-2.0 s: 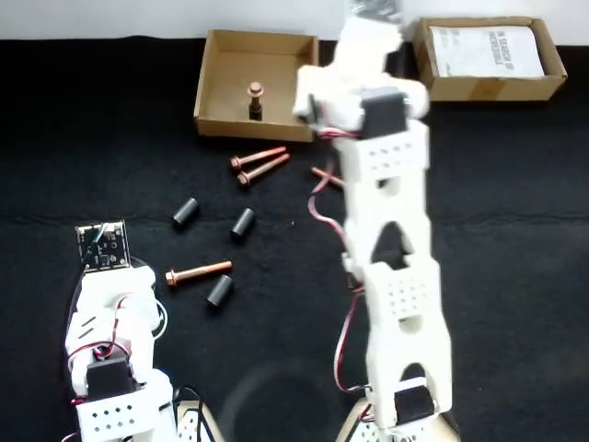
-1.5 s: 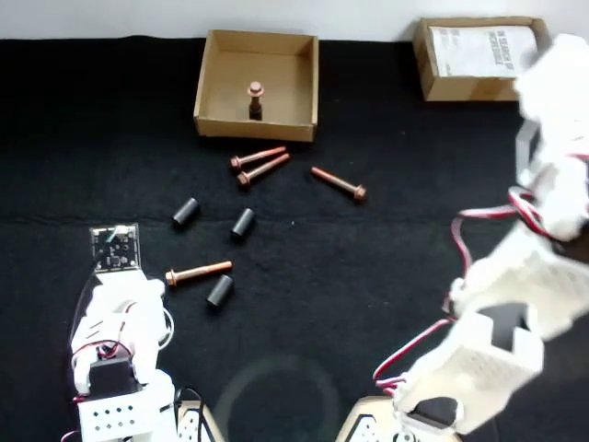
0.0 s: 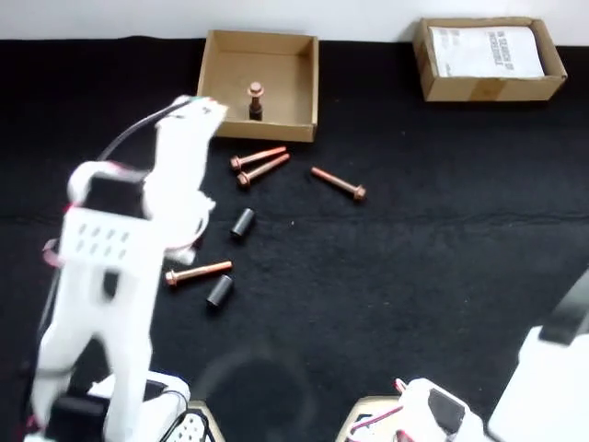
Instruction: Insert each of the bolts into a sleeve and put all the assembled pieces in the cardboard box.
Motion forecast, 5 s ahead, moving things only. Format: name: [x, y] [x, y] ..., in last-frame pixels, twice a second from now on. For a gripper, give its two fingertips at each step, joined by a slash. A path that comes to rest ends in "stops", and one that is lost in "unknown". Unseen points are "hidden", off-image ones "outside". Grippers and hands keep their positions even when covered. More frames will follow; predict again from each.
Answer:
black sleeve: hidden [572, 328] [576, 287] hidden hidden hidden hidden hidden hidden hidden [550, 386]
left gripper: [175, 214]/[191, 223] [237, 187]/[247, 203] [285, 171]/[291, 192] [315, 169]/[317, 193] [331, 172]/[331, 198] [342, 175]/[341, 200] [343, 177]/[339, 199] [342, 181]/[339, 193] [340, 180]/[338, 192] stops
right gripper: [587, 267]/[587, 281] [568, 300]/[587, 321] [580, 258]/[587, 276] [578, 239]/[587, 243] [587, 251]/[587, 259] [587, 277]/[587, 286] [587, 278]/[587, 287] [586, 280]/[587, 287] outside outside outside

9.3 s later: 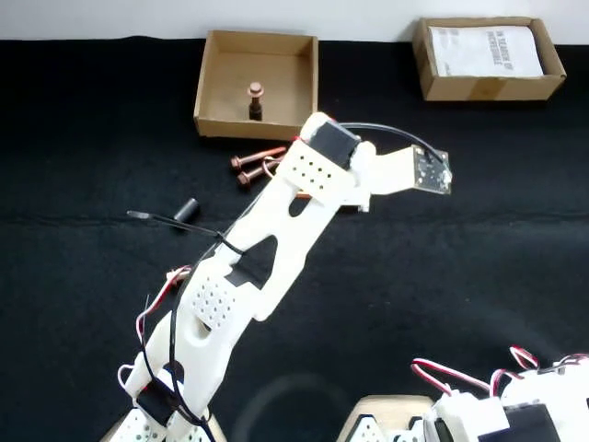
black sleeve: hidden hidden hidden [495, 158] [407, 172] [378, 192] [349, 212] [341, 222] stops
copper bolt: [320, 195] [320, 196] [320, 197] hidden hidden hidden [328, 129] [346, 145] stops
left gripper: [335, 190]/[335, 201] [336, 190]/[336, 201] [320, 175]/[324, 185] [280, 146]/[290, 154] [264, 135]/[278, 142] [286, 132]/[302, 139] [309, 128]/[326, 137] [337, 142]/[354, 151] [335, 141]/[353, 151] [335, 142]/[353, 152] [336, 146]/[355, 156]
right gripper: outside outside outside [486, 149]/[506, 153] [394, 162]/[418, 163] [366, 184]/[389, 182] [337, 207]/[360, 202] [329, 218]/[351, 213] stops

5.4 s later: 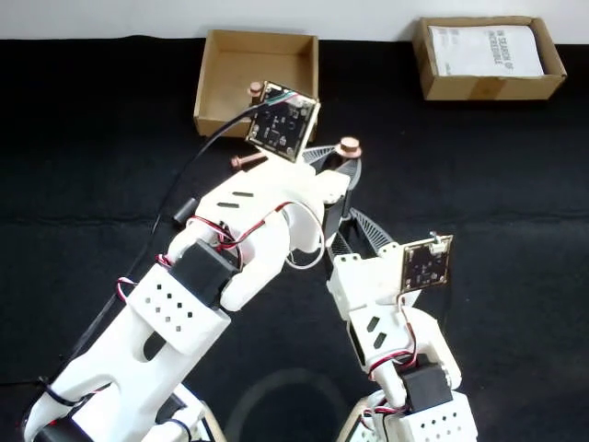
black sleeve: [346, 222] [346, 222] [346, 222] [346, 222] [349, 224] [349, 224] [346, 220] [346, 215] [353, 120] [324, 33] hidden
copper bolt: [348, 151] [352, 145] [351, 151] [349, 154] [356, 160] [350, 186] [344, 207] [346, 205] [352, 106] [319, 20] hidden
left gripper: [338, 148]/[356, 158] [341, 142]/[360, 152] [341, 148]/[359, 158] [339, 152]/[357, 161] [347, 157]/[364, 167] [340, 183]/[357, 193] [314, 201]/[345, 215] [270, 256]/[306, 292] [158, 234]/[176, 236] [69, 223]/[84, 221] [59, 256]/[76, 253]
right gripper: [334, 217]/[355, 212] [334, 217]/[355, 212] [334, 218]/[356, 213] [334, 219]/[356, 215] [337, 220]/[360, 215] [337, 220]/[360, 215] [334, 215]/[357, 211] [332, 210]/[359, 205] [336, 110]/[365, 105] [304, 27]/[332, 21] [299, 35]/[319, 29]

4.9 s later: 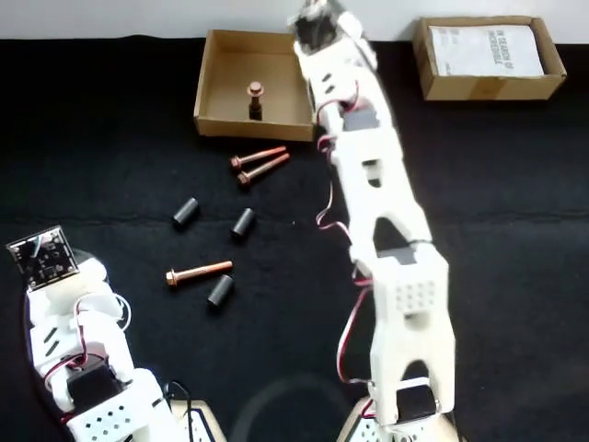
black sleeve: hidden hidden [279, 68] hidden hidden hidden [297, 115] stops
copper bolt: hidden hidden [280, 61] hidden hidden hidden [306, 120] stops
left gripper: [61, 253]/[77, 250] [53, 267]/[70, 263] [55, 270]/[71, 266] [57, 275]/[74, 272] [57, 275]/[74, 272] [79, 318]/[93, 310] stops
right gripper: [302, 29]/[322, 24] [286, 57]/[305, 51] [277, 78]/[300, 69] [278, 93]/[307, 81] [280, 109]/[309, 99] [248, 152]/[279, 141] [227, 204]/[258, 199] [227, 213]/[257, 215] [228, 217]/[255, 224] [231, 217]/[249, 224] [229, 209]/[246, 215]

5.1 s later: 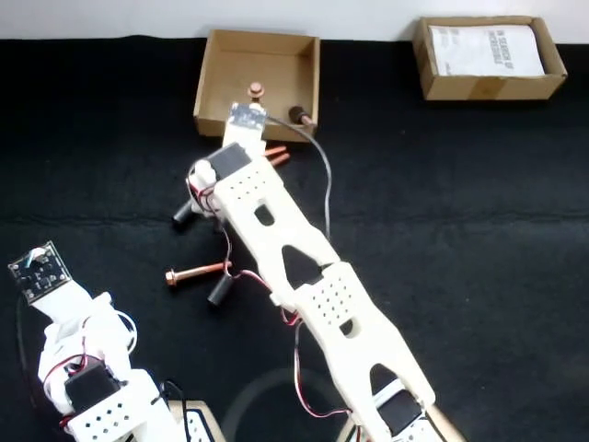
black sleeve: hidden hidden [286, 54] [380, 151] [422, 220] [415, 238] [408, 244] [403, 244] [399, 248] [399, 249] hidden
copper bolt: [258, 157] hidden [258, 157] [258, 157] [258, 157] [258, 157] [257, 154] [256, 148] [255, 143] [254, 139] hidden
copper bolt: [263, 169] hidden [263, 169] [263, 169] [263, 169] [263, 169] [269, 163] [282, 150] [286, 151] [293, 164] [294, 165]
left gripper: [79, 318]/[93, 310] [79, 318]/[93, 310] [80, 315]/[95, 308] [103, 241]/[120, 240] [158, 186]/[174, 180] [210, 176]/[231, 159] [225, 176]/[252, 155] [229, 167]/[254, 147] [230, 158]/[248, 140] [233, 146]/[241, 134] [257, 142]/[266, 131]
right gripper: [228, 207]/[246, 214] [240, 144]/[259, 145] [271, 52]/[299, 48] [361, 145]/[390, 144] [406, 213]/[433, 215] [400, 234]/[426, 235] [394, 240]/[418, 241] [389, 240]/[413, 241] [386, 244]/[410, 246] [385, 246]/[409, 248] [382, 250]/[405, 253]

